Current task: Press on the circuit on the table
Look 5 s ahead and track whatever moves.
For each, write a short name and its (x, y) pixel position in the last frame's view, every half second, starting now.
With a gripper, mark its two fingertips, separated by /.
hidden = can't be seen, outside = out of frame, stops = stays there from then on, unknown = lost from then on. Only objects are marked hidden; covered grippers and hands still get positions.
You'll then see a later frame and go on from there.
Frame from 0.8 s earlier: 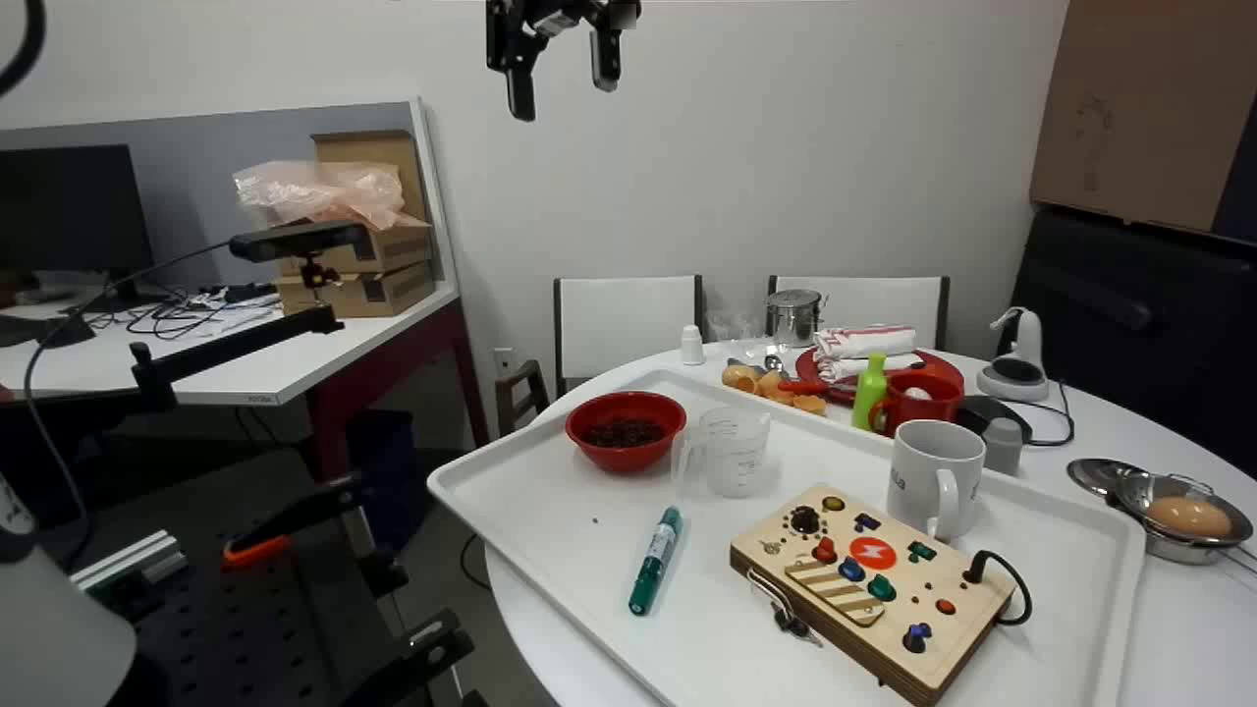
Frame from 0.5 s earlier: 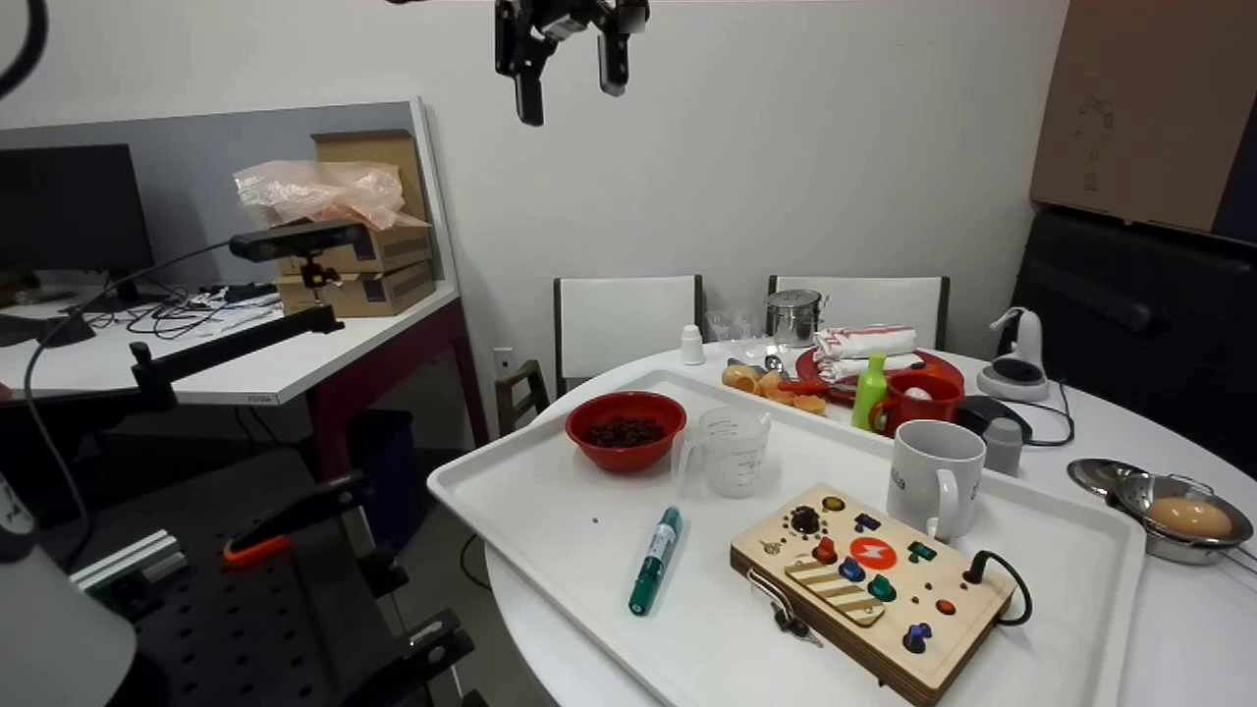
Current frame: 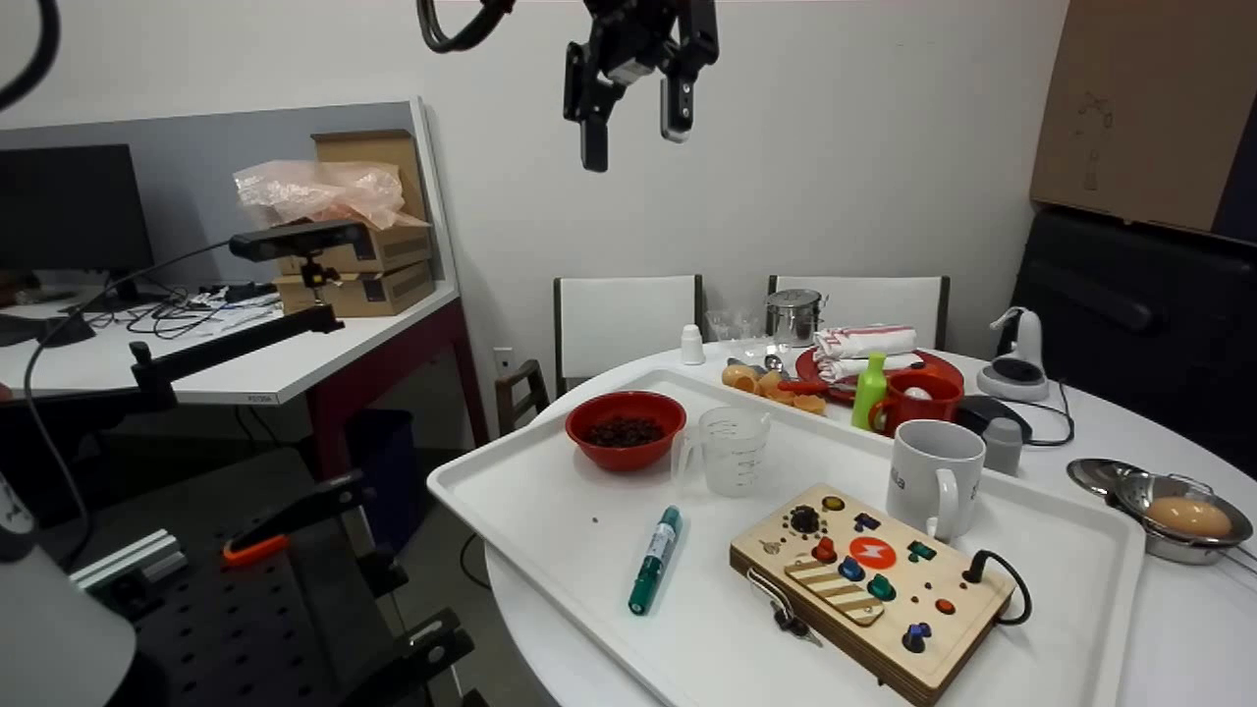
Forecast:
gripper: (672, 145)/(598, 173) (701, 157)/(629, 185) (723, 195)/(660, 214) (826, 319)/(773, 304) (911, 426)/(827, 373) (947, 440)/(855, 384) (973, 459)/(883, 406) (993, 523)/(924, 471) (952, 520)/(936, 506) (911, 510)/(910, 509) (934, 533)/(933, 532)

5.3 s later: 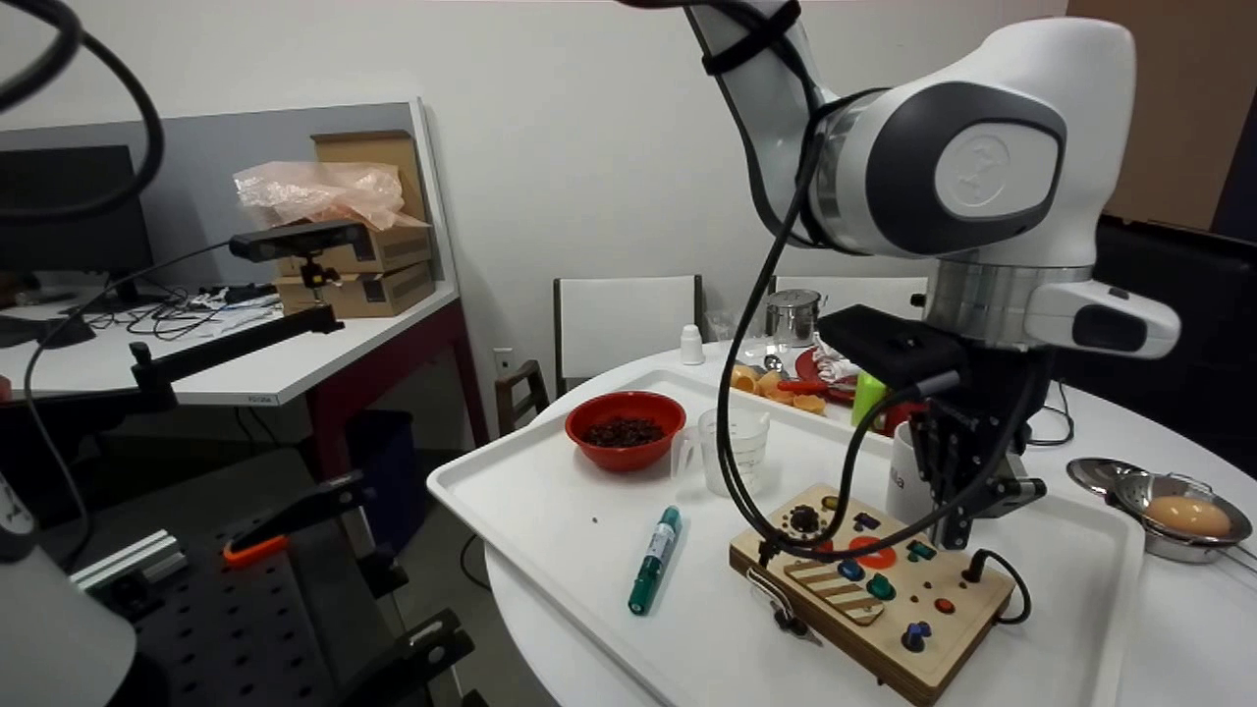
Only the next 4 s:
gripper: (945, 547)/(944, 546) (946, 573)/(946, 572) (945, 593)/(944, 592) (950, 593)/(950, 592) (944, 603)/(944, 602) (943, 604)/(943, 603) (938, 605)/(938, 604) (939, 603)/(938, 602) (976, 508)/(976, 508)

